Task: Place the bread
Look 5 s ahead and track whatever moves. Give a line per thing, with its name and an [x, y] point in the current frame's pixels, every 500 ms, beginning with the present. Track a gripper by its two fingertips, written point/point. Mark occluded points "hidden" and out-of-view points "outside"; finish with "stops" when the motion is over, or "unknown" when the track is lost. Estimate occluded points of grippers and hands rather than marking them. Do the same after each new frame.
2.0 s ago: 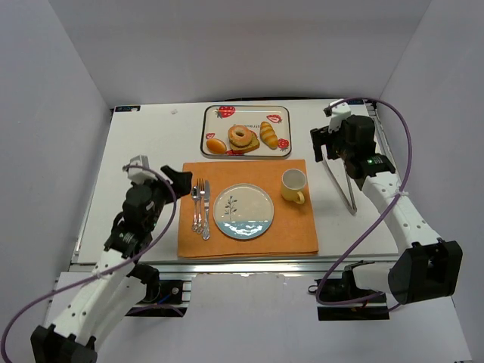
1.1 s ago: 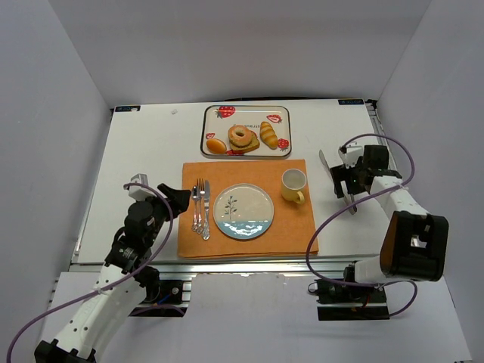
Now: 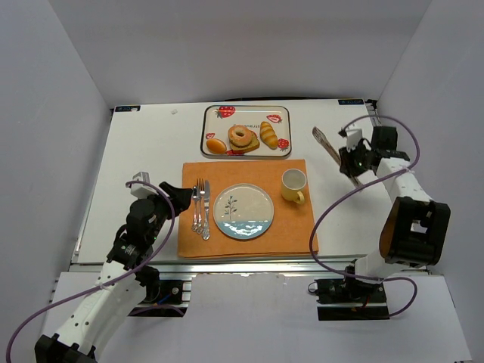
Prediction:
metal tongs: [337, 157] [292, 140] [263, 148] [262, 144] [262, 145] [261, 145] [260, 149] [264, 195] [267, 205] [267, 207] [261, 170]
bagel: [240, 135] [240, 135] [240, 135] [240, 135] [239, 135] [239, 135] [230, 137] [231, 193] [234, 204] [234, 214] [233, 216]
robot's right gripper: [339, 170]/[344, 167] [298, 148]/[302, 142] [271, 155]/[274, 148] [269, 149]/[272, 140] [268, 150]/[272, 141] [269, 147]/[271, 142] [270, 148]/[271, 143] [280, 204]/[279, 199] [283, 211]/[282, 202] [283, 212]/[283, 200] [274, 182]/[275, 174]

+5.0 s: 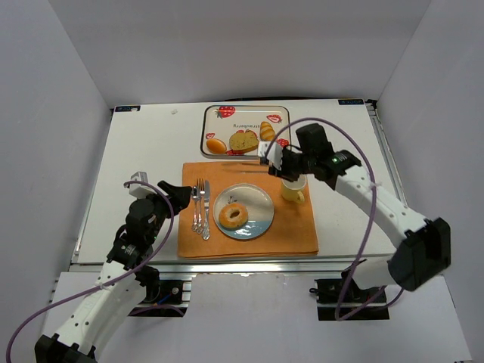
metal tongs: [261, 168] [264, 148] [263, 149] [262, 150] [262, 152] [268, 160] [275, 199] [279, 212] [278, 204] [306, 164] [338, 165]
slice of bread: [244, 141] [244, 141] [244, 141] [244, 141] [243, 140] [237, 148] [246, 189] [249, 204] stops
robot's left gripper: [175, 194]/[189, 186] [174, 194]/[189, 186] [174, 194]/[189, 186] [174, 194]/[189, 186] [174, 194]/[189, 186] [174, 194]/[189, 186] [174, 193]/[188, 185] [174, 194]/[187, 186] [174, 194]/[187, 186] [185, 190]/[185, 190] [178, 191]/[189, 185]
robot's right gripper: [272, 174]/[273, 166] [275, 155]/[276, 147] [276, 152]/[277, 144] [276, 153]/[277, 144] [277, 153]/[278, 149] [285, 163]/[286, 159] [296, 211]/[296, 206] [296, 219]/[297, 208] [294, 210]/[295, 198] [308, 170]/[309, 169] [341, 171]/[344, 171]

